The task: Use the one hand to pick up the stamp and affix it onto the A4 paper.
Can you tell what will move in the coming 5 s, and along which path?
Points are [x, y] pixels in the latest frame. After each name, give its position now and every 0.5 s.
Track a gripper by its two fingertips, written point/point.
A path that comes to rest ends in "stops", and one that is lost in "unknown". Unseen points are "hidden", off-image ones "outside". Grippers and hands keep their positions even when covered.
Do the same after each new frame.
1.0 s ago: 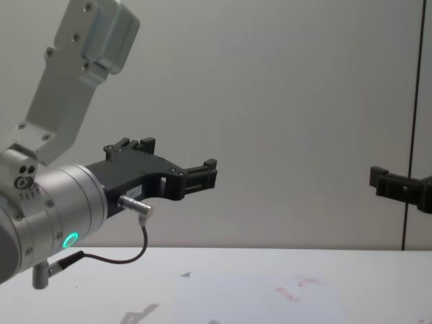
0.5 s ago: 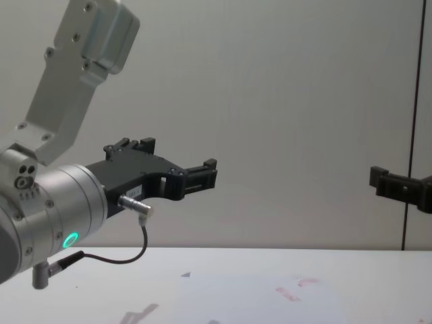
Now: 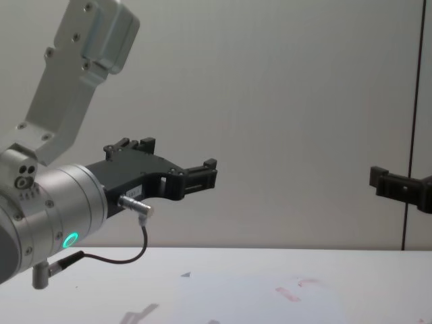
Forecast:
right gripper: [375, 176]/[431, 163] [375, 176]/[431, 163] [381, 187]/[431, 174] [389, 201]/[431, 188] [396, 220]/[431, 207] [404, 257]/[431, 243] [413, 276]/[431, 262] [426, 300]/[431, 285] [428, 314]/[431, 299] [416, 319]/[431, 303] [412, 318]/[431, 304]

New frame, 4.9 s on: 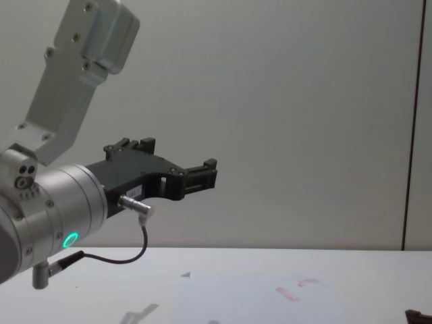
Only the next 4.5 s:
wooden stamp: hidden hidden [431, 321] [426, 310] [386, 255] [347, 266] [310, 295] [288, 319] [284, 323] [286, 322]
right gripper: [410, 319]/[431, 304] [419, 315]/[431, 306] [424, 313]/[431, 307] [414, 299]/[431, 293] [373, 241]/[392, 235] [334, 251]/[352, 244] [298, 281]/[315, 274] [276, 312]/[292, 304] [273, 323]/[290, 315] [275, 316]/[291, 308]

